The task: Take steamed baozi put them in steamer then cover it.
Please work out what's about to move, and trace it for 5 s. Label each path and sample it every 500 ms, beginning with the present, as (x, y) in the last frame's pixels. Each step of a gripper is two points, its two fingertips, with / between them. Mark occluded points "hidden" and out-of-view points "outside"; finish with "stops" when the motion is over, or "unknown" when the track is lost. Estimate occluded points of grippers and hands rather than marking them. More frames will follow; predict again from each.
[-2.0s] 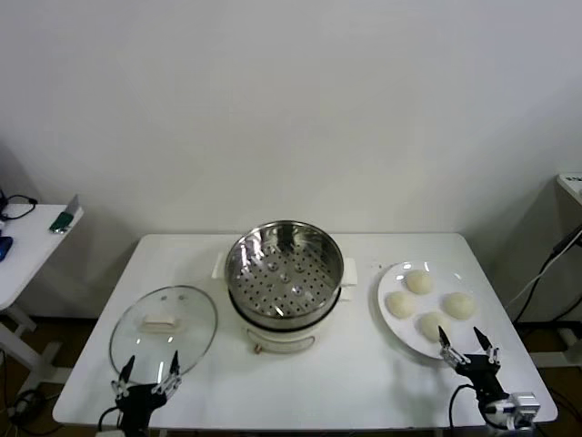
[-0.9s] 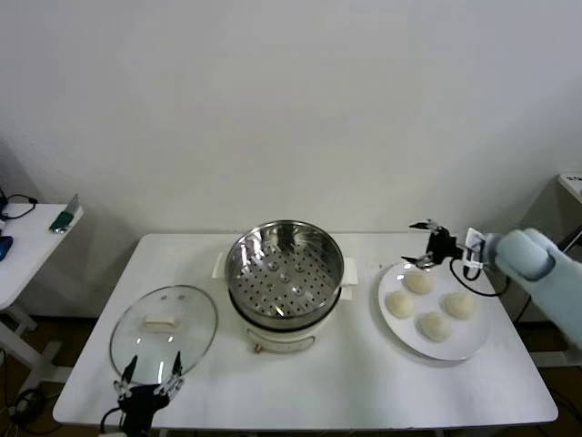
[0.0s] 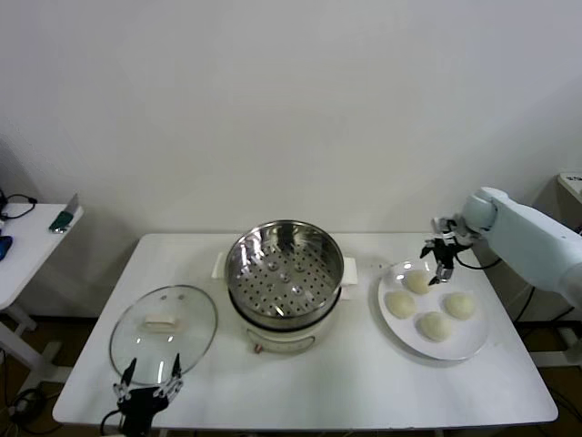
white baozi: (418, 281) (417, 281) (416, 280) (392, 230) (328, 225) (298, 245) (288, 253) stops
robot's right gripper: (424, 262)/(432, 289) (423, 268)/(430, 294) (422, 268)/(429, 290) (381, 209)/(397, 230) (302, 222)/(332, 233) (284, 246)/(312, 250) (278, 250)/(305, 255) (292, 221)/(324, 234) (402, 230)/(425, 257) (417, 276)/(429, 306) (405, 287)/(412, 316)

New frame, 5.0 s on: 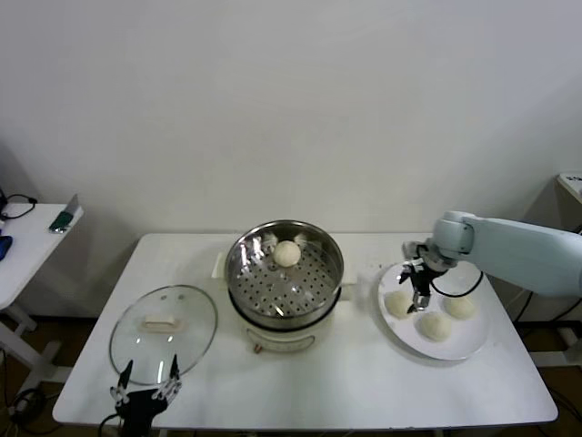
white baozi: (400, 304) (399, 303) (398, 284) (365, 270) (311, 264) (266, 261) (261, 269) (257, 274) stops
robot's left gripper: (134, 358)/(177, 352) (133, 358)/(176, 352) (134, 358)/(177, 351) (137, 352)/(180, 346) (134, 351)/(178, 345) (133, 352)/(177, 346) (131, 351)/(174, 345) (133, 347)/(177, 341) (131, 347)/(174, 341) (131, 353)/(174, 346) (132, 354)/(176, 348)
robot's right gripper: (405, 287)/(412, 316) (403, 292)/(409, 317) (402, 276)/(409, 299) (362, 212)/(370, 237) (283, 229)/(291, 255) (265, 254)/(272, 279) (257, 255)/(266, 284) (324, 233)/(336, 262) (425, 267)/(438, 298) (438, 299)/(449, 331) (436, 309)/(446, 340)

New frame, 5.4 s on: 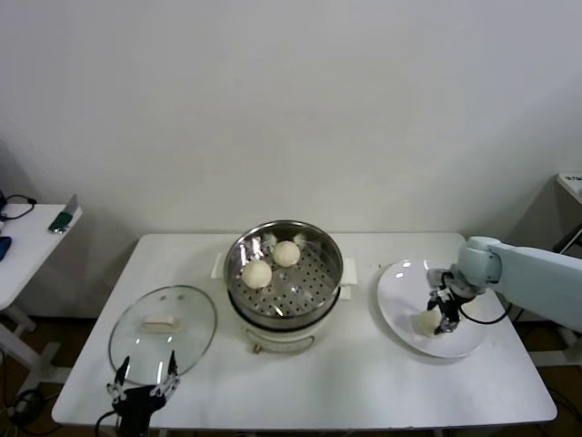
white baozi: (431, 322) (409, 285) (330, 251) (292, 283) (284, 299) stops
robot's right gripper: (432, 312)/(439, 335) (407, 253)/(421, 274) (311, 234)/(338, 246) (278, 287)/(306, 289) (274, 300)/(302, 301) (277, 272)/(314, 278) (390, 222)/(417, 247) (458, 260)/(476, 290) (463, 285)/(475, 315) (464, 291)/(471, 318) (463, 292)/(470, 315)

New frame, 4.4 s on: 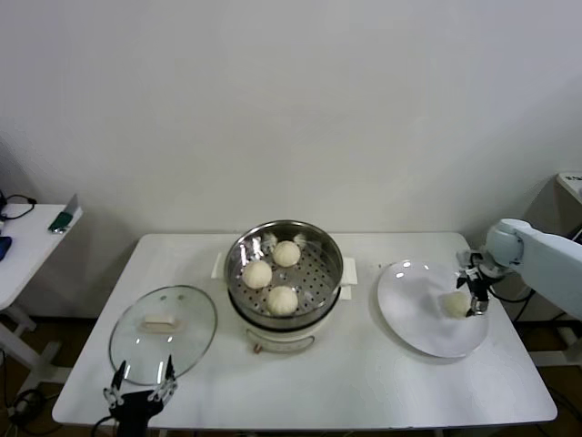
white baozi: (457, 304) (457, 303) (451, 281) (375, 228) (316, 251) (311, 269) (309, 277) stops
robot's left gripper: (127, 358)/(172, 352) (126, 358)/(171, 352) (125, 356)/(170, 350) (125, 350)/(170, 345) (122, 351)/(167, 346) (120, 352)/(165, 346) (118, 353)/(164, 347) (110, 349)/(157, 343) (112, 331)/(159, 328) (110, 316)/(157, 317) (84, 313)/(128, 321)
robot's right gripper: (464, 290)/(472, 319) (463, 293)/(470, 317) (452, 268)/(459, 290) (373, 216)/(380, 242) (319, 241)/(326, 266) (314, 258)/(321, 282) (311, 249)/(319, 280) (323, 218)/(326, 251) (362, 187)/(343, 213) (420, 209)/(391, 225) (456, 292)/(423, 300)

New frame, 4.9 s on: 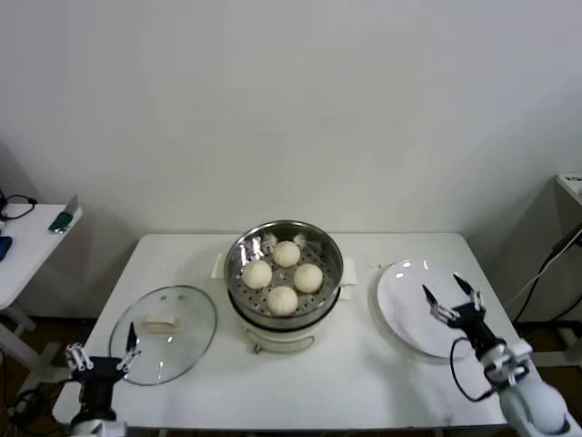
glass lid with white handle: (164, 334) (164, 334) (164, 334) (162, 333) (158, 331) (155, 329) (181, 309) (213, 286) (245, 262) (283, 258) (285, 267)
robot's left gripper: (88, 314)/(135, 319) (102, 318)/(130, 332) (131, 318)/(148, 334) (146, 304)/(157, 321) (150, 303)/(155, 313) (149, 307)/(150, 308) (126, 278)/(127, 280) (146, 235)/(147, 237) (224, 225)/(225, 227) (276, 227)/(276, 230) (280, 237)/(280, 239)
robot's right gripper: (453, 280)/(421, 290) (462, 312)/(428, 317) (473, 321)/(437, 324) (478, 323)/(441, 325) (477, 323)/(440, 324) (478, 321)/(441, 322) (482, 322)/(445, 323) (479, 320)/(442, 321) (477, 318)/(440, 319) (482, 318)/(445, 319) (483, 317)/(445, 317)

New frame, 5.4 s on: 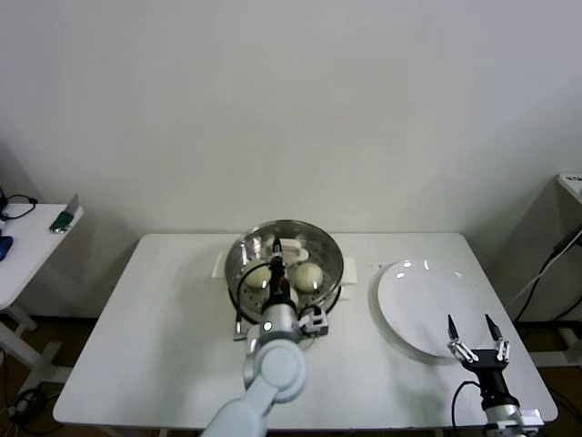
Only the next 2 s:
robot's left gripper: (278, 236)/(278, 238) (279, 236)/(280, 242) (263, 232)/(272, 255) (158, 251)/(193, 270) (133, 277)/(173, 282)
robot's right gripper: (483, 317)/(445, 318) (480, 317)/(443, 318) (473, 317)/(437, 319) (466, 311)/(429, 313) (465, 311)/(428, 312)

